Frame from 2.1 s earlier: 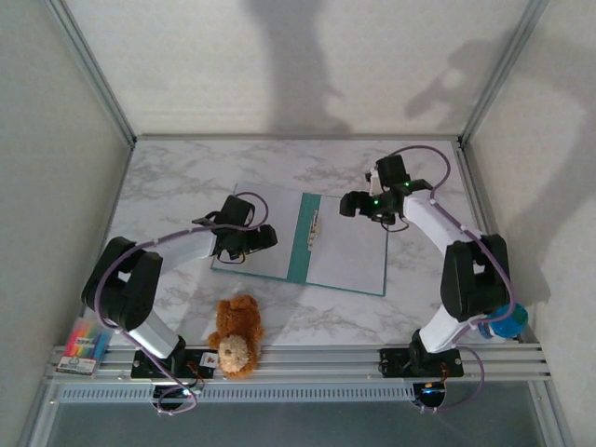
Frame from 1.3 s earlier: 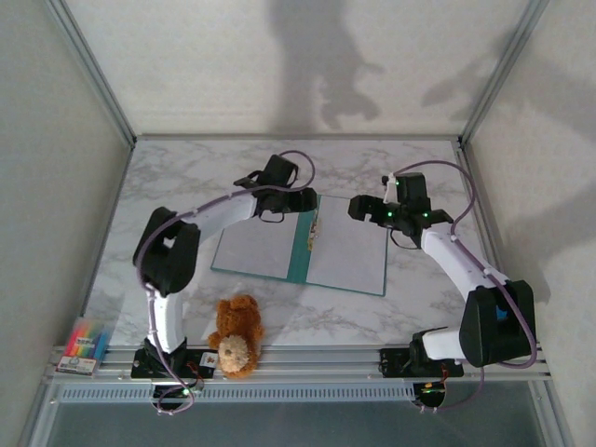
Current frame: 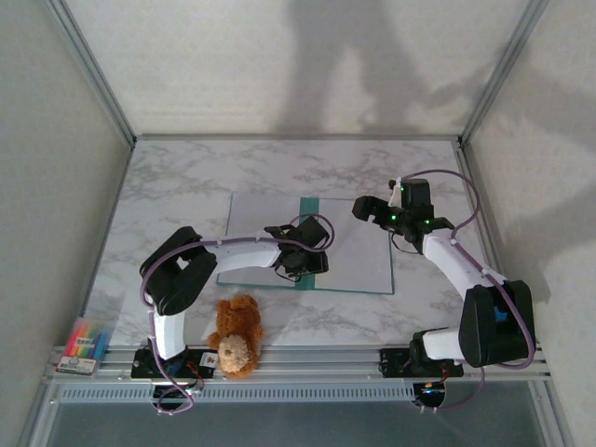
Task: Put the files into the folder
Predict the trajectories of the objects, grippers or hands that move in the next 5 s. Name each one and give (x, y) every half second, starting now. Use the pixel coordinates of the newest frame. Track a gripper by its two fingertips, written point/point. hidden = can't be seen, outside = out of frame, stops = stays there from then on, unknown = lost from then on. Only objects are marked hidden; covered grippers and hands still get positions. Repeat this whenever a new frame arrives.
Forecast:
robot's left gripper: (304, 270)/(322, 267) (313, 259)/(332, 256) (292, 204)/(315, 202) (311, 205)/(330, 206) (315, 211)/(333, 213) (319, 213)/(336, 215) (324, 213)/(340, 216) (327, 225)/(344, 228) (291, 198)/(311, 197) (241, 240)/(260, 234) (238, 268)/(252, 262)
robot's right gripper: (357, 207)/(381, 217) (357, 208)/(381, 218) (357, 211)/(381, 220) (355, 211)/(378, 221) (354, 214)/(377, 224) (354, 214)/(377, 224) (354, 215)/(377, 225) (354, 215)/(376, 224) (354, 209)/(378, 219) (347, 196)/(367, 210) (331, 216)/(352, 227)

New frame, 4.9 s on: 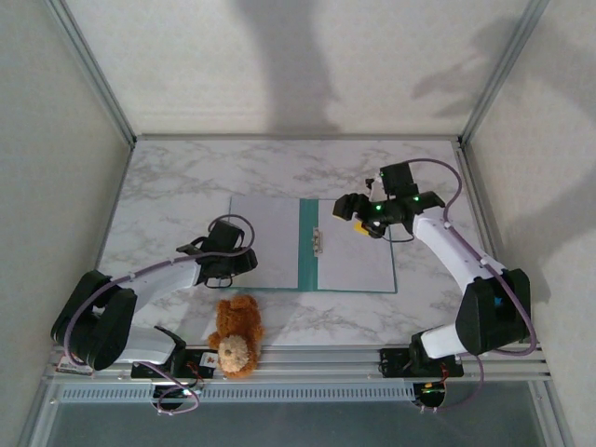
green clip folder: (309, 245) (317, 241) (339, 233) stops
white paper sheets: (356, 245) (362, 241) (384, 232) stops
robot's left gripper: (237, 265)/(251, 260) (256, 266)/(269, 260) (280, 259)/(293, 254) stops
robot's right gripper: (334, 214)/(353, 227) (335, 223)/(356, 232) (337, 223)/(355, 229) (340, 225)/(350, 228) (342, 227)/(350, 229) (343, 224)/(349, 226) (342, 226)/(349, 228) stops

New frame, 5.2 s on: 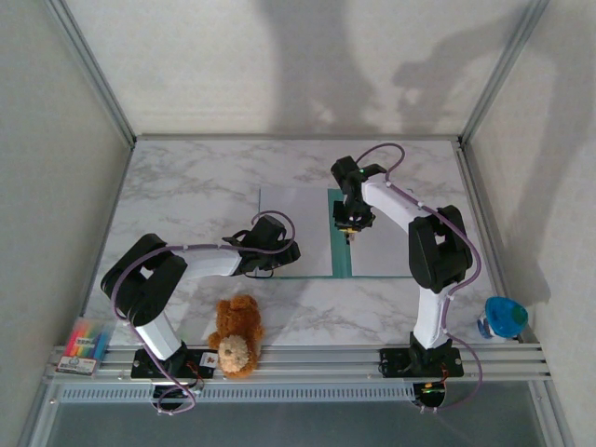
robot's right gripper: (345, 230)/(348, 230) (349, 237)/(351, 237) (351, 239)/(352, 239) (353, 242)/(353, 242) stops

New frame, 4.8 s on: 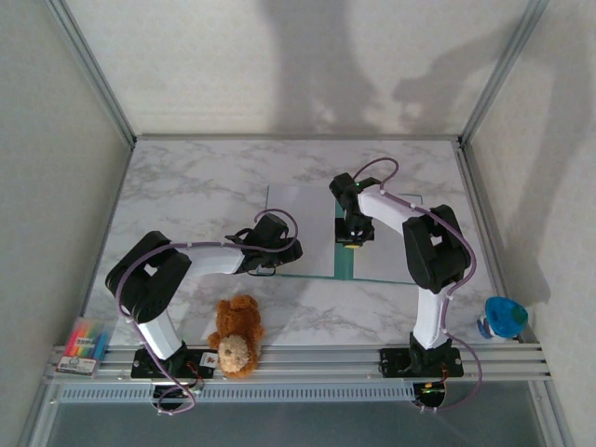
robot's left gripper: (283, 256)/(297, 251) (283, 256)/(297, 251) (281, 256)/(298, 251) (276, 235)/(297, 230) (257, 223)/(287, 216) (243, 245)/(271, 236) (241, 267)/(267, 256) (248, 273)/(268, 263) (254, 270)/(269, 260) (258, 268)/(269, 260) (260, 262)/(264, 259)
robot's right gripper: (351, 246)/(351, 246) (350, 238)/(351, 238) (345, 203)/(360, 205) (374, 207)/(406, 216) (380, 215)/(409, 227) (375, 214)/(403, 226) (372, 215)/(400, 227) stops

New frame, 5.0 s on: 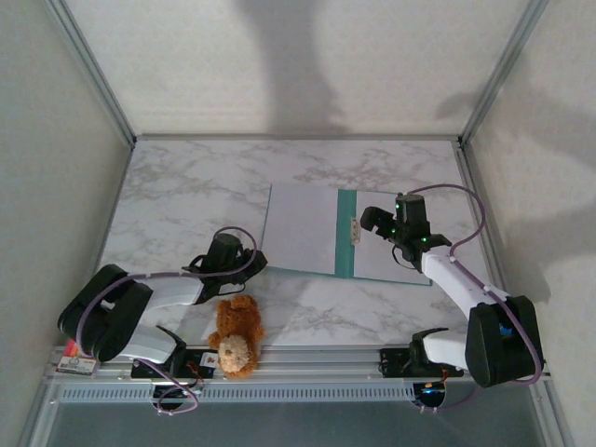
green clip folder: (346, 234) (337, 229) (267, 201) (257, 201) (249, 201) (251, 201) (258, 202) (262, 211) stops
white paper sheets: (391, 237) (382, 238) (309, 198) (292, 206) (273, 213) (265, 213) (265, 210) (264, 216) hidden hidden hidden
robot's left gripper: (260, 262)/(264, 259) (252, 248)/(253, 248) (205, 231)/(206, 231) (194, 214)/(195, 214) (188, 197)/(188, 197) (217, 199)/(218, 199) (249, 210)/(250, 210) (281, 237)/(286, 239) (311, 241)/(324, 246) (310, 203)/(336, 207) (195, 187)/(225, 175)
robot's right gripper: (368, 216)/(396, 228) (368, 217)/(396, 229) (368, 217)/(396, 229) (367, 215)/(395, 227) (365, 216)/(393, 228) (365, 217)/(393, 229) (365, 216)/(392, 228) (364, 217)/(392, 229) (364, 217)/(392, 229) (367, 217)/(394, 229) (382, 211)/(412, 224)

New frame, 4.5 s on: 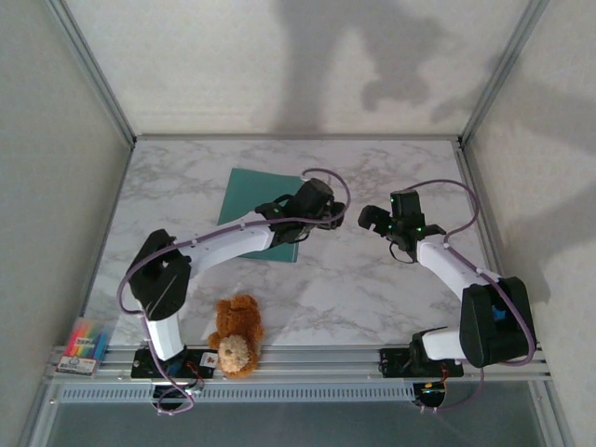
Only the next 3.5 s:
robot's left gripper: (311, 204)/(337, 208) (197, 187)/(227, 175) (144, 225)/(175, 208) (142, 226)/(172, 210) (142, 228)/(173, 212) (145, 221)/(176, 207) stops
robot's right gripper: (367, 217)/(394, 229) (382, 211)/(412, 224) (404, 213)/(437, 224) (404, 216)/(435, 225) (391, 212)/(422, 216) stops

